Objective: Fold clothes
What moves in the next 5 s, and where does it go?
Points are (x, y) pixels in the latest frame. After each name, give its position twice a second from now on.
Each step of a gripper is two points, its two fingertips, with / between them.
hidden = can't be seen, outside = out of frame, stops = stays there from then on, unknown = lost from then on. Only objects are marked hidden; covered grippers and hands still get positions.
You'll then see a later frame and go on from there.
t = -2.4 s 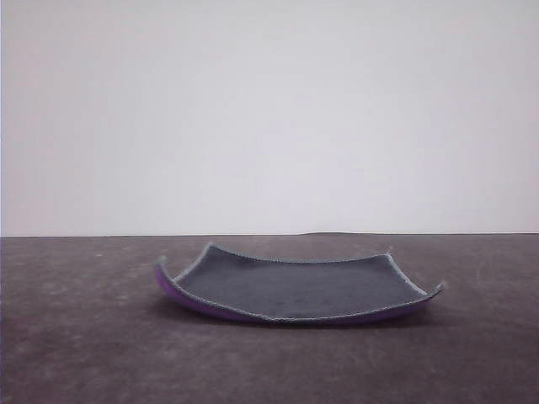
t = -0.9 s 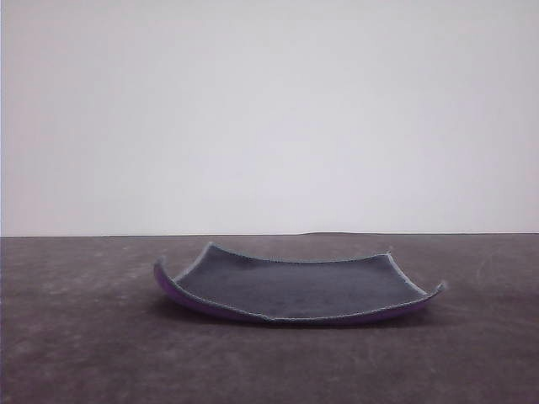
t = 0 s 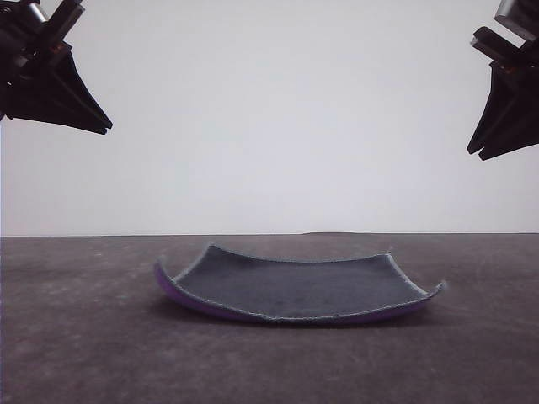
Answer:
purple and gray cloth: (296, 288) (296, 288) (296, 288) (296, 288) (296, 288) (296, 287) (296, 287) (296, 280) (295, 275) (294, 277) (295, 287)
robot's left gripper: (105, 127)/(107, 126) (93, 140)/(119, 113) (118, 173)/(142, 148) (180, 239)/(202, 217) (202, 251)/(221, 232) (218, 251)/(236, 232) (226, 243)/(226, 243) (211, 246)/(211, 246) (199, 250)/(199, 250) (180, 256)/(180, 256) (169, 264)/(179, 246)
robot's right gripper: (470, 149)/(478, 154) (455, 141)/(492, 162) (441, 158)/(476, 178) (393, 230)/(423, 253) (371, 236)/(398, 258) (354, 239)/(376, 257) (367, 250)/(367, 250) (377, 248)/(377, 248) (381, 246)/(381, 246) (393, 247)/(393, 247) (388, 236)/(406, 270)

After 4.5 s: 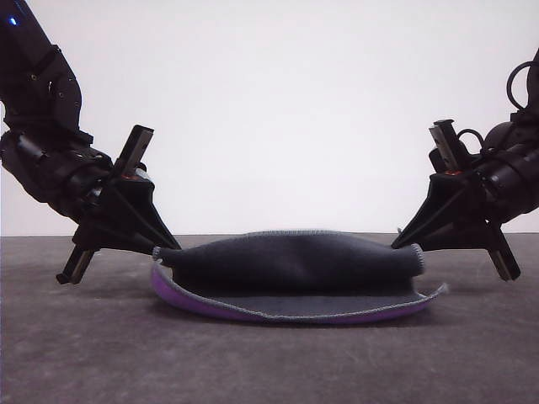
purple and gray cloth: (294, 277) (295, 288) (296, 295) (296, 295) (296, 295) (296, 295) (296, 295) (296, 295) (296, 295) (276, 292) (251, 286)
robot's left gripper: (180, 256)/(180, 256) (169, 264)/(179, 246) (165, 234)/(180, 204) (141, 192)/(154, 179) (105, 46)/(106, 45) (19, 66)/(21, 65) (15, 118)/(17, 117) stops
robot's right gripper: (393, 247)/(393, 247) (388, 236)/(406, 270) (387, 216)/(409, 254) (433, 98)/(461, 121) (479, 77)/(514, 102) (454, 82)/(488, 107) (418, 219)/(455, 247) (392, 268)/(428, 300) (380, 283)/(393, 296) (350, 266)/(351, 267) (266, 231)/(266, 231)

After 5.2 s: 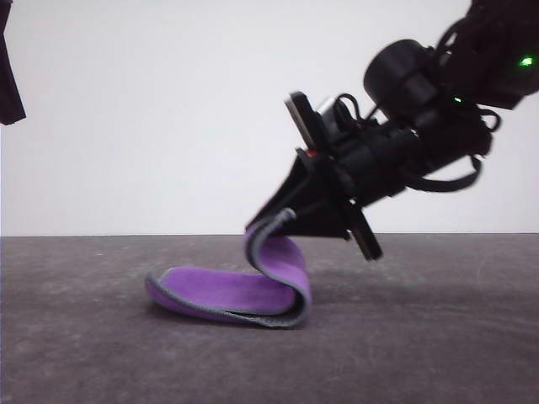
purple and gray cloth: (242, 283) (232, 279) (231, 283) stops
robot's left gripper: (16, 118)/(18, 116) (16, 118)/(18, 116) (16, 118)/(18, 116) (16, 118)/(18, 116) (20, 113)/(22, 112) (12, 114)/(15, 113) (9, 116)/(10, 116) (13, 114)/(14, 113) (1, 93)/(3, 93) outside outside
robot's right gripper: (246, 231)/(246, 231) (208, 223)/(209, 225) (192, 202)/(214, 238) (190, 193)/(211, 234) (373, 158)/(404, 181) (481, 119)/(513, 133) (498, 127)/(498, 127) (487, 118)/(488, 118) (483, 114)/(483, 114) stops

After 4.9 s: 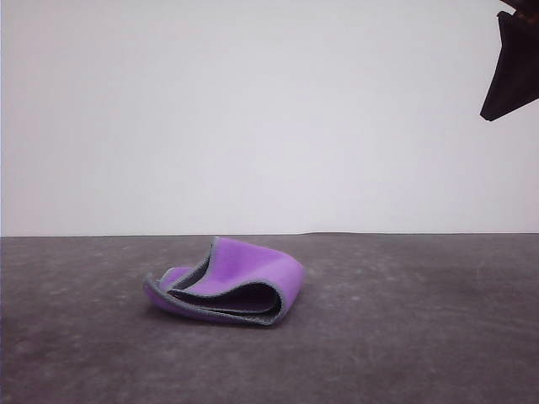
robot's right gripper: (483, 114)/(483, 114) (483, 114)/(483, 114) (483, 114)/(483, 114) (495, 31)/(495, 32) outside outside outside outside stops

